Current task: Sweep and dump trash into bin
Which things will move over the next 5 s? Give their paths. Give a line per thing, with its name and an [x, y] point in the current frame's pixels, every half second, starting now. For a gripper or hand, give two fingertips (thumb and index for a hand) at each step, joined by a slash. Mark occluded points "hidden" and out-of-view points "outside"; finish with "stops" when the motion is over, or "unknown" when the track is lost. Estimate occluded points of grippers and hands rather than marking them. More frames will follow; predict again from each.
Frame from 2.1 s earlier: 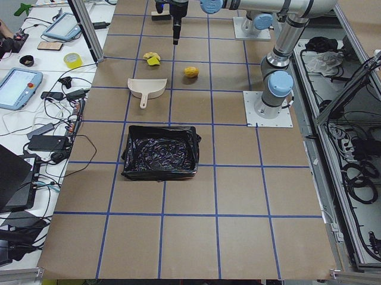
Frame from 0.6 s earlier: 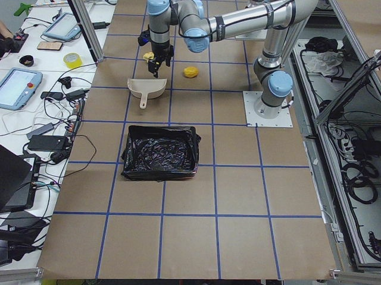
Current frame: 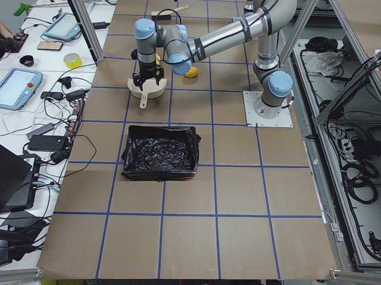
beige hand brush with black bristles: [166, 14] [166, 14] [166, 14] [165, 13] [165, 12] [164, 16] [163, 25] [162, 34] [161, 40] [160, 46] [158, 52]
robot's left gripper: [143, 90]/[157, 85] [141, 97]/[156, 93] [137, 97]/[152, 95] [138, 100]/[154, 98] [140, 99]/[155, 98] [142, 99]/[154, 97] [146, 98]/[150, 97] [147, 97]/[149, 97] stops
robot's right gripper: [176, 2]/outside [179, 12]/[175, 4] [181, 14]/[178, 7] [181, 14]/[180, 11] [180, 12]/[180, 10] [177, 15]/[177, 13] [176, 27]/[176, 25] [177, 38]/[177, 36] [176, 44]/[176, 42] [175, 51]/[175, 48] [170, 59]/[171, 56]

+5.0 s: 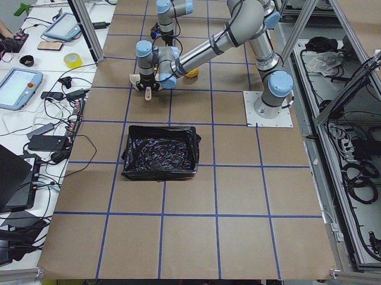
beige dustpan: [148, 84] [148, 83] [148, 83] [148, 82] [148, 82] [154, 87] [162, 90] [171, 90] [179, 91] [184, 91] [184, 91]
beige hand brush with black bristles: [158, 52] hidden hidden hidden [159, 49] [173, 48] [183, 52] [188, 57] [193, 62] [197, 67] [198, 70]
yellow and green sponge piece: hidden hidden hidden [138, 81] [138, 80] [144, 84] [151, 88] [160, 88] [169, 89] [174, 90] [173, 90]
curved croissant piece: hidden hidden hidden [139, 76] [140, 76] [146, 81] [154, 84] [162, 85] [171, 86] [176, 86] [176, 86]
robot's left gripper: [149, 95]/[150, 95] [149, 95]/[151, 95] [149, 94]/[150, 94] [148, 93]/[150, 93] [148, 93]/[150, 93] [154, 96]/[155, 96] [165, 103]/[167, 103] [179, 104]/[180, 104] [185, 103]/[187, 103] stops
robot's right gripper: [170, 59]/[171, 56] [169, 70]/[170, 68] [170, 78]/[172, 76] [172, 68]/[173, 65] [173, 52]/[174, 49] [186, 50]/[186, 47] [196, 56]/[197, 53] [205, 62]/[206, 59] [210, 68]/[212, 65] [208, 74]/[210, 71] [207, 74]/[209, 72]

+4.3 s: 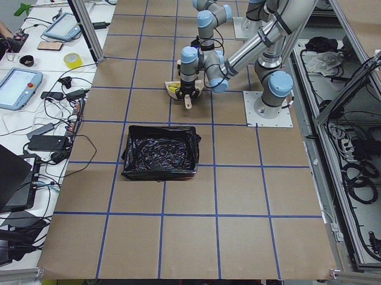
beige dustpan: [185, 91] [184, 91] [183, 91] [183, 91] [181, 90] [180, 89] [176, 94] [170, 107] [165, 120] [173, 141] [179, 154]
beige hand brush with black bristles: [196, 65] [197, 68] [198, 72] [199, 75] [196, 66] [192, 57] [185, 45] [174, 27] [162, 10] stops
yellow and green sponge piece: [174, 90] [173, 90] [173, 90] [173, 90] [171, 89] [169, 88] [166, 94] [162, 110] [157, 125] [167, 145] [174, 161]
curved croissant piece: [176, 86] [176, 86] [175, 86] [175, 86] [173, 85] [172, 84] [169, 90] [163, 104] [158, 117] [166, 139] [170, 152]
orange-yellow bread roll: hidden hidden hidden hidden hidden hidden hidden hidden [165, 103] [173, 125] [179, 142]
robot's left gripper: [186, 103]/[188, 103] [186, 103]/[187, 103] [185, 103]/[187, 103] [185, 103]/[186, 103] [184, 102]/[186, 102] [182, 101]/[183, 101] [177, 102]/[179, 102] [170, 103]/[172, 103] [180, 129]/[182, 127] [196, 156]/[197, 155] [202, 162]/[204, 160]
robot's right gripper: [209, 73]/[211, 70] [207, 74]/[208, 71] [209, 75]/[211, 73] [215, 77]/[217, 75] [214, 75]/[216, 72] [207, 64]/[209, 61] [197, 44]/[198, 41] [183, 23]/[184, 20] [176, 12]/[176, 9] stops

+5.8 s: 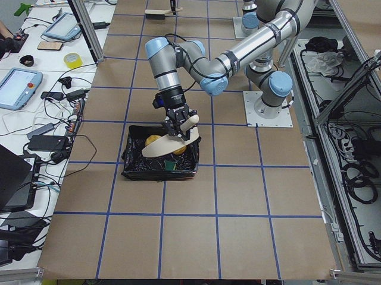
beige dustpan: [171, 141] [158, 121] [146, 101] [143, 92] [143, 85] [144, 81] [144, 82] [145, 83] [147, 84] [149, 84] [151, 85]
robot's left gripper: [188, 144]/[190, 143] [177, 137]/[180, 137] [159, 113]/[161, 112] [153, 98]/[154, 97] [148, 91]/[150, 91] [144, 94]/[146, 94] [145, 95]/[146, 95] [146, 96]/[148, 96] [148, 96]/[149, 96] [150, 96]/[151, 96] [148, 97]/[157, 97]
robot's right gripper: [174, 15]/[174, 13] [174, 16]/[174, 11] [174, 15]/[175, 8] [177, 3]/outside outside outside outside stops

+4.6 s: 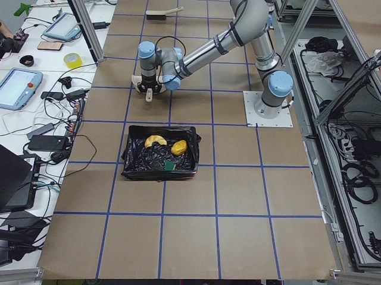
robot's left gripper: [150, 96]/[152, 96] [148, 97]/[157, 97] [147, 96]/[157, 96] [147, 96]/[157, 95] [146, 95]/[158, 94] [143, 93]/[158, 93] [144, 87]/[160, 86] [149, 80]/[164, 76] [159, 75]/[171, 66] [170, 69]/[176, 58] [173, 68]/[176, 56]

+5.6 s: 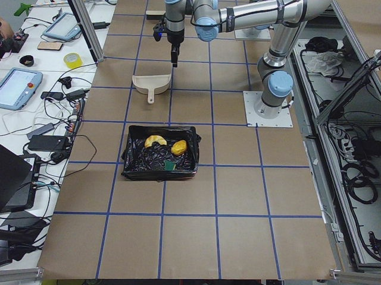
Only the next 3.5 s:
human hand: outside [42, 42]/[54, 41] [45, 46]/[58, 43] [47, 50]/[61, 44] stops

